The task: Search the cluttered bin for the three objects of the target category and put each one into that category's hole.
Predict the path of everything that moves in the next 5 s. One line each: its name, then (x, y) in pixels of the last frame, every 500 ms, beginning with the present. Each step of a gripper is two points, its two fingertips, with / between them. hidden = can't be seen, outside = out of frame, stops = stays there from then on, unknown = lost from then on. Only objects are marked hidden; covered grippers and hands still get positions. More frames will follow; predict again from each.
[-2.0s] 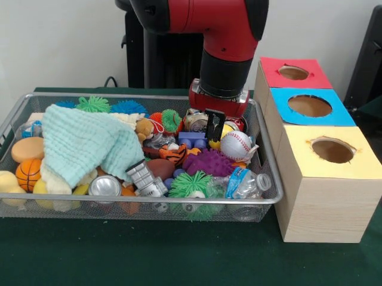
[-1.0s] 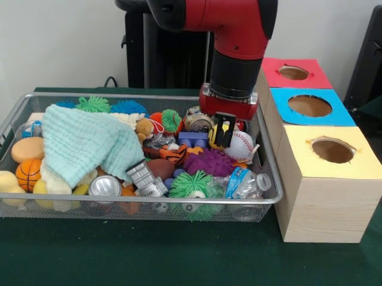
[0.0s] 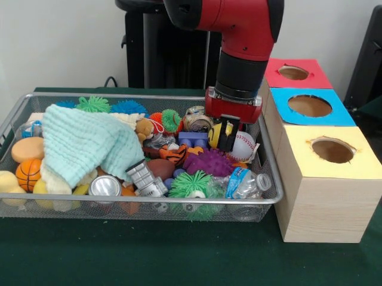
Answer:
white baseball: (241, 147) (241, 147) (241, 148) (242, 148) (242, 148) (242, 148) (242, 145) (244, 131) (244, 124) stops
gripper: (221, 150)/(221, 150) (221, 157)/(221, 157) (223, 160)/(223, 160) (227, 163)/(227, 163) (229, 164)/(229, 164) (229, 165)/(229, 165) (231, 157)/(231, 157) (234, 131)/(234, 131) (235, 106)/(235, 106) (243, 93)/(243, 93) (249, 93)/(249, 93)

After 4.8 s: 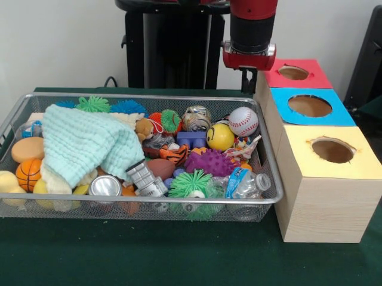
gripper: (245, 93)/(245, 93) (251, 93)/(251, 93) (249, 93)/(249, 93) (249, 94)/(249, 94) (250, 97)/(250, 97) (251, 106)/(251, 106) (252, 113)/(252, 113) (251, 112)/(251, 112) (251, 112)/(251, 112) (246, 98)/(246, 98) (244, 74)/(244, 74)

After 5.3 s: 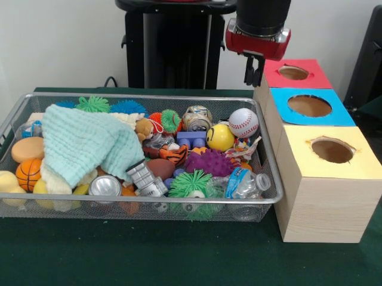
gripper: (249, 85)/(249, 85) (257, 101)/(257, 101) (261, 105)/(261, 105) (259, 108)/(259, 108) (258, 118)/(258, 118) (256, 126)/(256, 126) (255, 127)/(255, 127) (254, 128)/(254, 128) (253, 138)/(253, 138) (243, 156)/(243, 156) (223, 161)/(223, 161)

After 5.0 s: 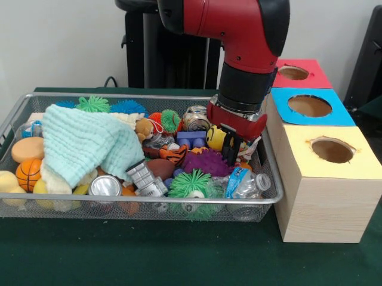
gripper: (224, 161)/(224, 161) (222, 158)/(222, 158) (226, 154)/(226, 154) (222, 152)/(222, 152) (213, 147)/(213, 147) (210, 138)/(210, 138) (213, 132)/(213, 132) (225, 131)/(225, 131) (224, 130)/(224, 130) (224, 131)/(224, 131) (224, 134)/(224, 134)

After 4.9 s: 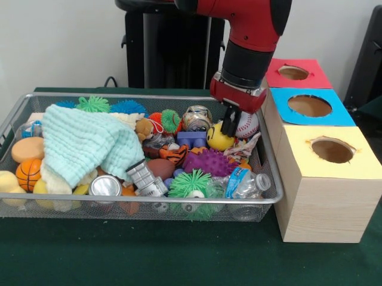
gripper: (224, 133)/(224, 133) (225, 135)/(225, 135) (229, 133)/(229, 133) (239, 143)/(239, 143) (238, 145)/(238, 145) (237, 149)/(237, 149) (239, 153)/(239, 153) (249, 161)/(230, 153) (253, 165)/(233, 158) (254, 152)/(235, 145) (255, 143)/(235, 136)

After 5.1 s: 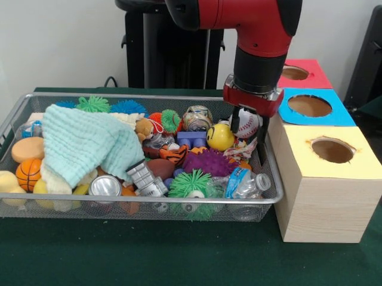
gripper: (253, 139)/(234, 133) (246, 134)/(228, 127) (243, 137)/(225, 131) (245, 139)/(226, 133) (245, 141)/(227, 135) (246, 142)/(227, 135) (245, 141)/(227, 133) (240, 138)/(224, 127) (238, 143)/(223, 131) (238, 147)/(224, 136) (241, 148)/(227, 137)

